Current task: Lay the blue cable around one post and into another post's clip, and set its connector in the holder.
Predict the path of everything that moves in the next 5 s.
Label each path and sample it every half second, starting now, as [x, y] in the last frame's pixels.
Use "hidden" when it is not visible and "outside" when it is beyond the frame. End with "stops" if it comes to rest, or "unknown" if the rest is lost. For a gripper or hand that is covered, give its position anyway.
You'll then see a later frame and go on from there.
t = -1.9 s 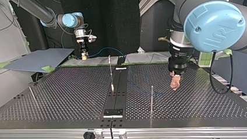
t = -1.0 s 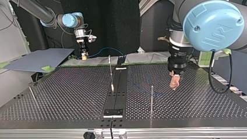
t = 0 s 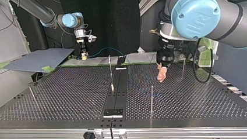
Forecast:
robot's left gripper: [161, 68] [143, 60] [140, 53] [137, 43] [136, 31] [138, 22] [136, 23] [130, 30] [124, 34] [120, 42] [118, 41]
robot's right gripper: [86, 58] [85, 57] [86, 57] [87, 57] [90, 56] [94, 55] stops

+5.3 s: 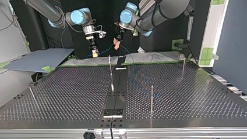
robot's left gripper: [117, 43] [118, 49] [117, 51] [120, 51] [123, 50] [118, 53] [118, 57] [119, 59] [120, 59] [121, 63] [122, 64]
robot's right gripper: [96, 55] [95, 54] [91, 55] [89, 53] [86, 54] [83, 56] [81, 57] [79, 57] [79, 57] [78, 57] [77, 58]

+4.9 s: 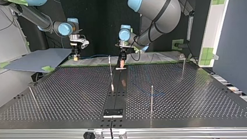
blue cable: [134, 71] [132, 72] [131, 72] [129, 73] [128, 72] [126, 72] stops
robot's left gripper: [122, 63] [121, 65] [121, 67] [120, 66] [118, 62] [115, 55] [113, 53] [112, 53] [112, 52] [112, 53] [115, 53]
robot's right gripper: [77, 58] [76, 60] [72, 62] stops

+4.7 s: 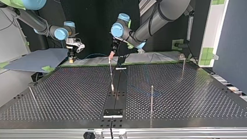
robot's left gripper: [113, 53] [117, 53] [124, 53] [130, 58] [142, 68] [146, 73] [153, 76] [155, 82] [160, 86] [163, 92] [166, 96]

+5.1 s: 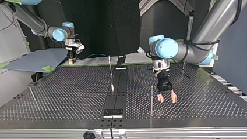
blue cable: [125, 71] [125, 71] [124, 71] [122, 70] [120, 69] [118, 68] stops
robot's left gripper: [166, 96] [161, 96] [160, 96] [160, 94] [159, 94] [157, 94] [156, 94] [155, 94] stops
robot's right gripper: [72, 62] [71, 60] [68, 65] [60, 71] [45, 75] [24, 76] [29, 71] [29, 76] [34, 77] [34, 79] [32, 79]

